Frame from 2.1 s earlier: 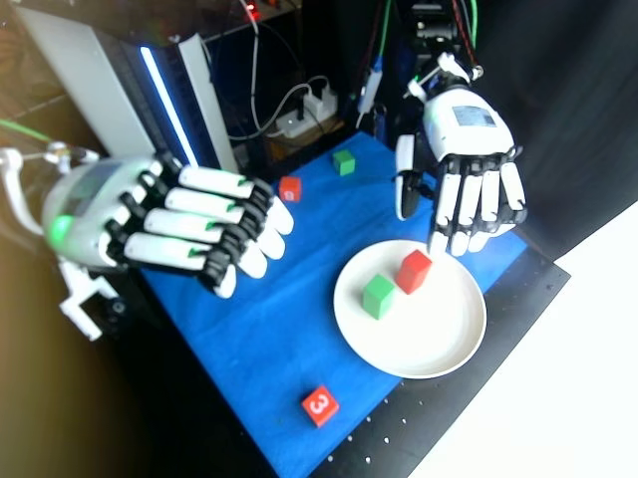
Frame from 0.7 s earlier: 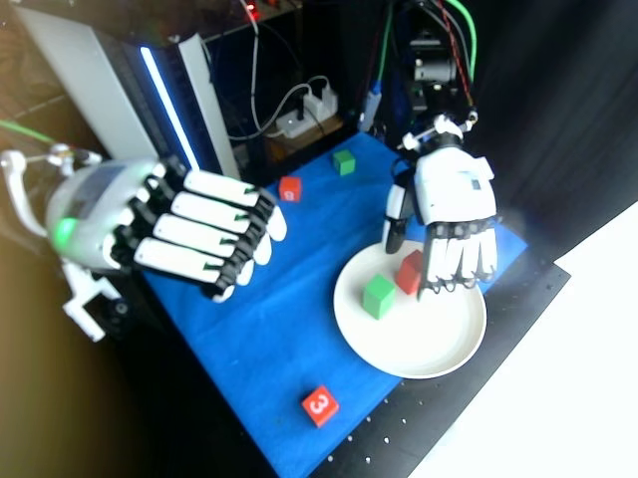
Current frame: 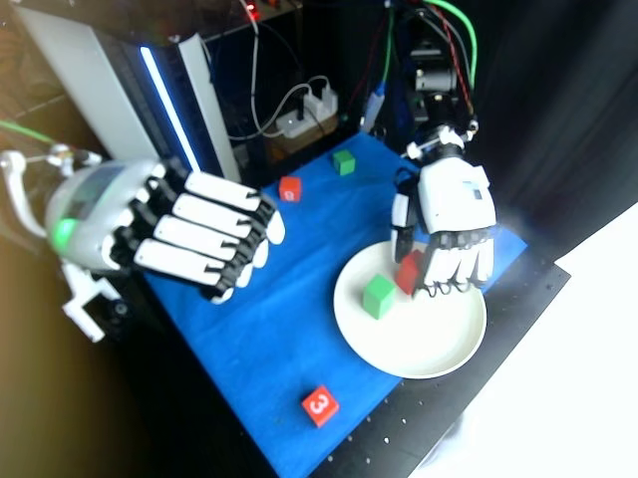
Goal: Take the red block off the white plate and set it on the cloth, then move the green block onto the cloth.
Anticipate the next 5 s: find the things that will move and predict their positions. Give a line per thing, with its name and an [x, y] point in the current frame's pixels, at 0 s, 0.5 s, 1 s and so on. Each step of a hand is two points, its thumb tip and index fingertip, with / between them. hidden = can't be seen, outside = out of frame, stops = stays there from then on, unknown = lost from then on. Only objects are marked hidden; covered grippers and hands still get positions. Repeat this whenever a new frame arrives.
red rectangular block: [411, 272] [421, 266] [425, 224] [411, 182] [389, 163] [372, 156] [374, 186] [376, 205] stops
left robot hand: [220, 235]/[278, 241] [220, 236]/[278, 242] [220, 236]/[276, 243] [221, 235]/[278, 241] [221, 235]/[277, 241] [219, 236]/[274, 243] [218, 236]/[274, 243] [228, 240]/[289, 246] [272, 250]/[337, 258] [340, 265]/[398, 274] [364, 273]/[413, 284]
right robot hand: [400, 261]/[416, 293] [412, 256]/[427, 282] [414, 213]/[431, 240] [399, 173]/[414, 199] [379, 155]/[390, 178] [364, 147]/[372, 171] [353, 149]/[373, 177] [360, 145]/[392, 176] [374, 142]/[411, 170] [374, 143]/[410, 168] [375, 142]/[408, 165]

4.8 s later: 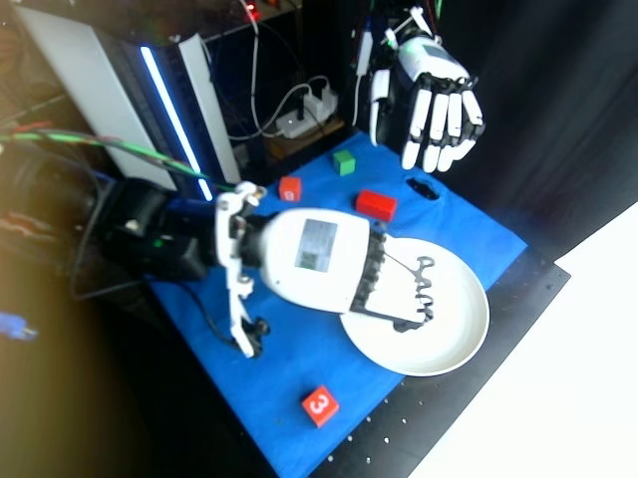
green rectangular block: hidden hidden hidden hidden hidden hidden [350, 262] [321, 248] [286, 247] [288, 252] [290, 257]
left robot hand: [363, 271]/[415, 282] [367, 275]/[411, 288] [371, 280]/[407, 294] [373, 282]/[400, 296] [373, 283]/[396, 297] [373, 273]/[403, 285] [344, 255]/[376, 260] [306, 241]/[342, 244] [270, 237]/[303, 239] [258, 232]/[297, 231] [247, 228]/[291, 222]
right robot hand: [375, 143]/[407, 166] [376, 140]/[409, 163] [377, 137]/[411, 159] [386, 137]/[401, 142] [392, 137]/[401, 137] [394, 138]/[403, 139] [387, 132]/[416, 149] [384, 127]/[419, 145] [392, 123]/[420, 136] [398, 121]/[419, 128] [404, 119]/[418, 120]

